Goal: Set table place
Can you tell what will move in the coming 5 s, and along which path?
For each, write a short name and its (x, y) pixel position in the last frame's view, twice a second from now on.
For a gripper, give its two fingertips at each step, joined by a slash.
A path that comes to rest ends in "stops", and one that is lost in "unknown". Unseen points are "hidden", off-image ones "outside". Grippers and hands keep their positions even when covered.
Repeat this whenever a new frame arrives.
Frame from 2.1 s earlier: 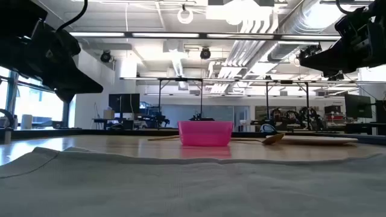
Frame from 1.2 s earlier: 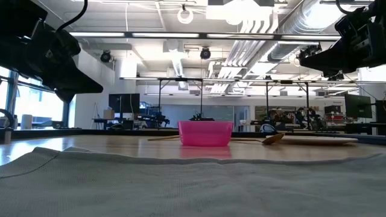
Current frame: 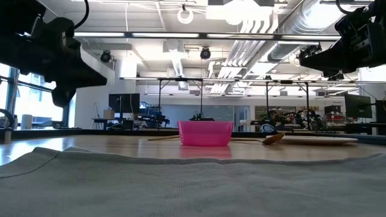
round pale wooden plate: (312, 140) (312, 140) (312, 140) (312, 140) (312, 140) (312, 140) (312, 140) (308, 138) (295, 133) (297, 140) (299, 140)
robot's left gripper: (106, 81)/(106, 80) (117, 51)/(118, 50) (126, 53)/(126, 52) (133, 54)/(133, 53) (134, 53)/(135, 52) (135, 53)/(135, 52) (134, 54)/(134, 53) (133, 58)/(133, 57) stops
robot's right gripper: (300, 65)/(300, 65) (297, 60)/(296, 60) (296, 50)/(296, 50) (321, 67)/(321, 67) (306, 92)/(311, 93) (302, 118)/(310, 121) (307, 132)/(315, 132) (308, 137)/(316, 136) (272, 134)/(280, 135) (291, 124)/(299, 123) (322, 137)/(335, 139)

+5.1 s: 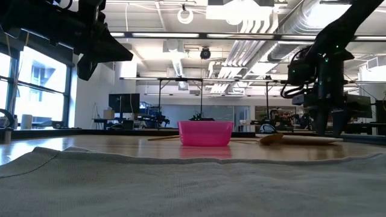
round pale wooden plate: (299, 140) (299, 140) (291, 138) (280, 137) (274, 137) (270, 130) (265, 125) (279, 123) (303, 122) (293, 128) (295, 136)
robot's right gripper: (322, 137)/(335, 138) (323, 132)/(335, 133) (326, 146)/(340, 147) (309, 140)/(310, 140) (307, 139)/(308, 139) (299, 118)/(299, 118) (296, 114)/(296, 114) (313, 107)/(313, 107) (335, 103)/(335, 103) (324, 114)/(324, 114) (331, 129)/(331, 129)

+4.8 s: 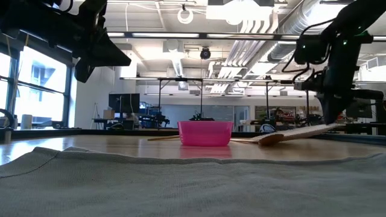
round pale wooden plate: (294, 133) (297, 140) (297, 140) (297, 140) (297, 140) (297, 140) (297, 140) (297, 140) (294, 136) (281, 136) (286, 134)
robot's left gripper: (131, 63)/(131, 62) (130, 64)/(131, 63) (129, 65)/(130, 65) (129, 65)/(129, 64) (129, 65)/(130, 64) (129, 65)/(130, 64) (129, 66)/(130, 65) (129, 67)/(129, 66) (128, 69)/(128, 68) stops
robot's right gripper: (328, 126)/(328, 126) (335, 134)/(335, 134) (287, 105)/(287, 105) (268, 118)/(272, 119) (273, 129)/(276, 130) (278, 127)/(281, 130) (285, 138)/(288, 141) (283, 140)/(286, 143) (283, 142)/(284, 143) (284, 137)/(284, 137) (290, 124)/(290, 124)

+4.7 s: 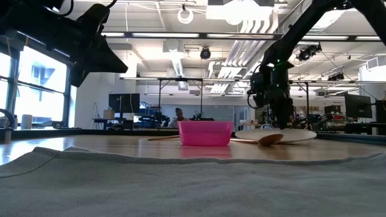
round pale wooden plate: (276, 136) (293, 134) (301, 133) (294, 135) (287, 137) (283, 139) (283, 139) (283, 139) (274, 139) (270, 139) (266, 137)
robot's left gripper: (127, 71)/(128, 70) (127, 71)/(127, 70) (130, 76)/(131, 76) (191, 69)/(195, 62) (226, 91)/(230, 80) (238, 95)/(242, 83) (237, 97)/(241, 84) (237, 96)/(241, 84) (232, 102)/(239, 92) (228, 111)/(236, 101) (223, 116)/(232, 108)
robot's right gripper: (283, 129)/(283, 129) (304, 122)/(304, 122) (300, 122)/(300, 122) (297, 123)/(297, 123) (282, 111)/(282, 111) (282, 112)/(282, 112) (300, 134)/(304, 135) (293, 139)/(299, 141) (288, 140)/(289, 140) (288, 138)/(288, 138) (276, 131)/(276, 131)

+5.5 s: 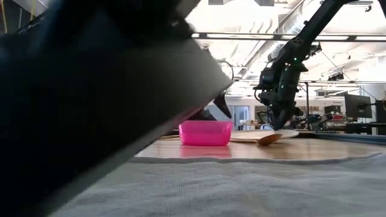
round pale wooden plate: (261, 136) (249, 133) (246, 133) (246, 133) (249, 130) (251, 127) (252, 120) (245, 94) (238, 68) (237, 51) (238, 41)
robot's left gripper: (223, 126)/(232, 118) (217, 119)/(226, 112) (217, 133)/(227, 126) (215, 124)/(225, 119) (218, 131)/(226, 125) (229, 121)/(230, 121) (234, 103)/(234, 103) (226, 99)/(226, 99) (226, 49)/(226, 49) (219, 35)/(219, 35) (224, 24)/(224, 24)
robot's right gripper: (276, 131)/(276, 131) (263, 126)/(263, 126) (260, 126)/(260, 126) (259, 125)/(259, 125) (255, 124)/(255, 124) (255, 125)/(255, 125) (242, 102)/(242, 102) (267, 85)/(267, 85) (273, 70)/(273, 70) (271, 40)/(272, 47) (263, 42)/(265, 50)

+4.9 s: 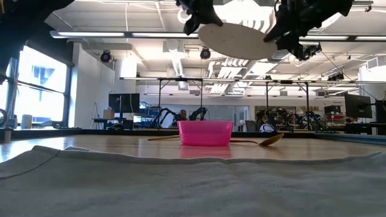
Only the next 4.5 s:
round pale wooden plate: (238, 42) (239, 38) (236, 35) (235, 37) (232, 47) (230, 85) (222, 127) (208, 140) (197, 144) (197, 144)
robot's left gripper: (223, 25)/(223, 25) (223, 24)/(223, 24) (223, 23)/(223, 23) (217, 20)/(222, 9) outside outside outside stops
robot's right gripper: (264, 42)/(266, 50) (262, 40)/(263, 41) (262, 36)/(262, 36) (265, 36)/(265, 36) (260, 43)/(260, 43) (270, 70)/(270, 70) (274, 116)/(274, 116) (265, 148)/(265, 148) (263, 165)/(263, 166) (265, 167)/(266, 168)

